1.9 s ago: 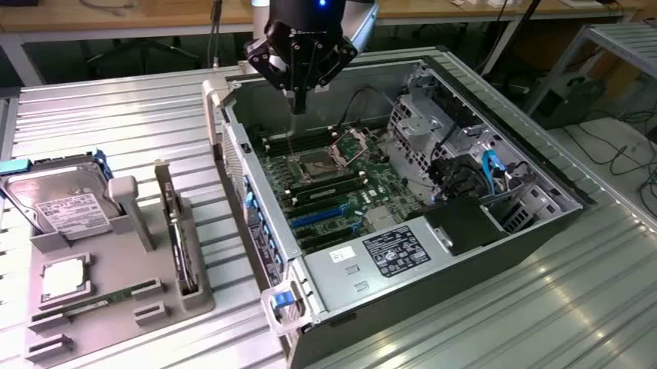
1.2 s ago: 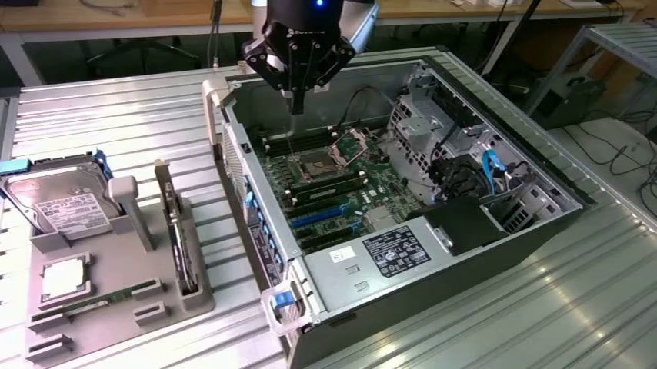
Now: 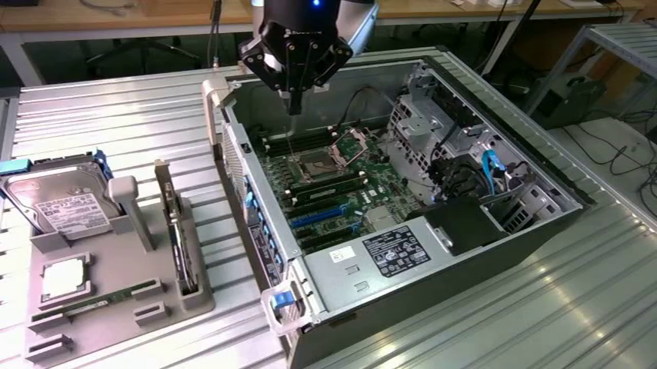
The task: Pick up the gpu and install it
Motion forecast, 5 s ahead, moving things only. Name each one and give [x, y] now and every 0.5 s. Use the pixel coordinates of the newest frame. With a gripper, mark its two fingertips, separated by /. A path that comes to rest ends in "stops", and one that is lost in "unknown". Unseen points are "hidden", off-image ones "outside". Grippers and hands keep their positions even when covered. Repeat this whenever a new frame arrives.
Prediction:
gripper: [294, 110]/[293, 110] [293, 110]/[292, 110] [292, 110]/[291, 110] [291, 111]/[290, 111] [290, 111]/[289, 111] [289, 111]/[288, 111] [287, 111]/[287, 111] [285, 112]/[284, 112] [278, 113]/[278, 113] [274, 113]/[274, 113] [273, 114]/[272, 114]

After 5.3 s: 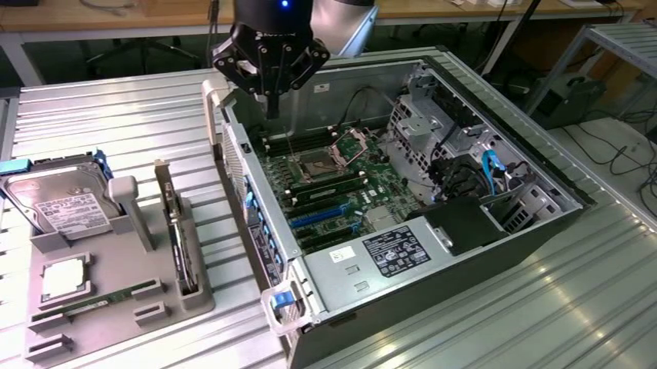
gripper: [272, 114]/[271, 114] [270, 114]/[270, 114] [269, 114]/[269, 115] [267, 115]/[267, 115] [266, 115]/[265, 115] [264, 115]/[263, 116] [262, 116]/[261, 116] [260, 116]/[259, 116] [258, 116]/[258, 117] stops

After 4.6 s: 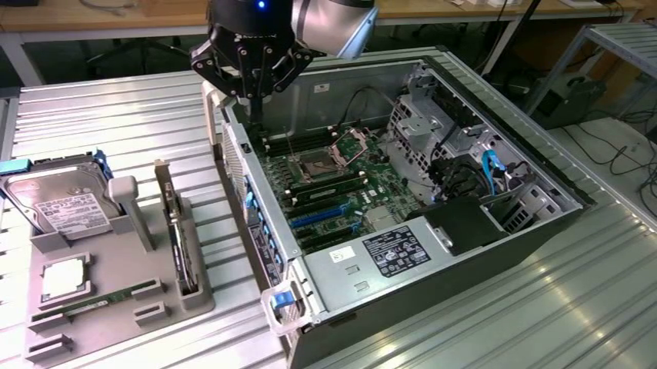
gripper: [256, 117]/[256, 117] [254, 117]/[253, 117] [252, 118]/[252, 118] [250, 118]/[249, 118] [247, 118]/[247, 119] [245, 119]/[245, 119] [243, 119]/[243, 119] [241, 120]/[240, 120] [239, 120]/[238, 120] [236, 121]/[236, 121] [233, 122]/[232, 122]

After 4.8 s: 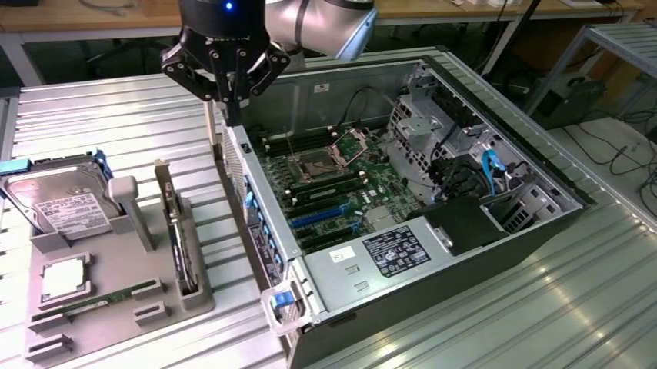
gripper: [234, 121]/[234, 121] [230, 123]/[230, 123] [226, 125]/[226, 125] [222, 128]/[221, 128] [217, 130]/[217, 130] [211, 133]/[211, 133] [206, 135]/[206, 135] [201, 137]/[200, 137] [196, 140]/[195, 140] [191, 142]/[190, 142] [185, 145]/[184, 145]

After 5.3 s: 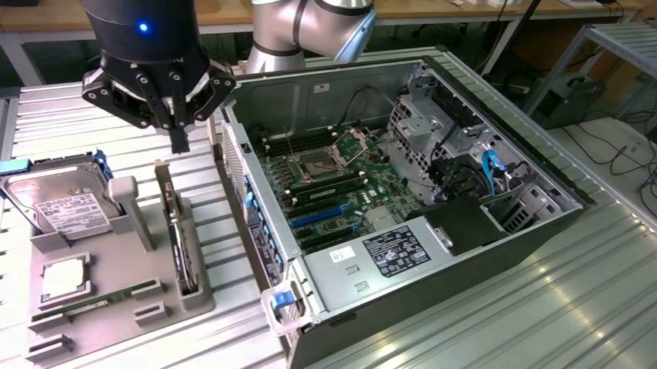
gripper: [181, 147]/[181, 147] [170, 151]/[170, 151] [158, 155]/[157, 155] [146, 158]/[146, 158] [143, 159]/[143, 159] [143, 159]/[143, 159] [143, 159]/[142, 159] [154, 158]/[132, 161] [163, 155]/[122, 161] [171, 152]/[111, 161] [171, 152]/[111, 162]

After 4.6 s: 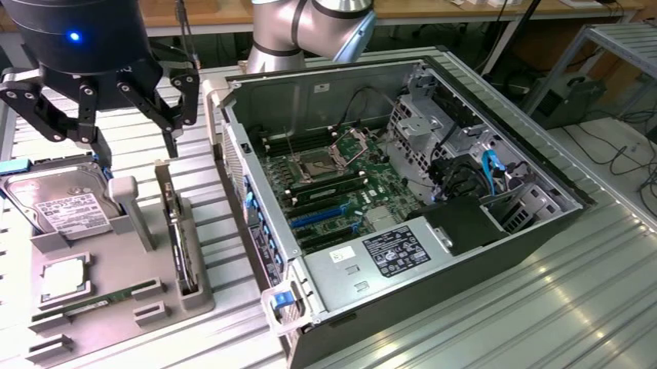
gripper: [171, 152]/[111, 161] [171, 153]/[111, 163] [171, 154]/[112, 165] [172, 157]/[114, 168] [173, 161]/[115, 172] [174, 163]/[116, 175] [174, 166]/[117, 178] [175, 169]/[119, 181] [177, 173]/[122, 185] [180, 179]/[126, 191] [181, 183]/[127, 195]

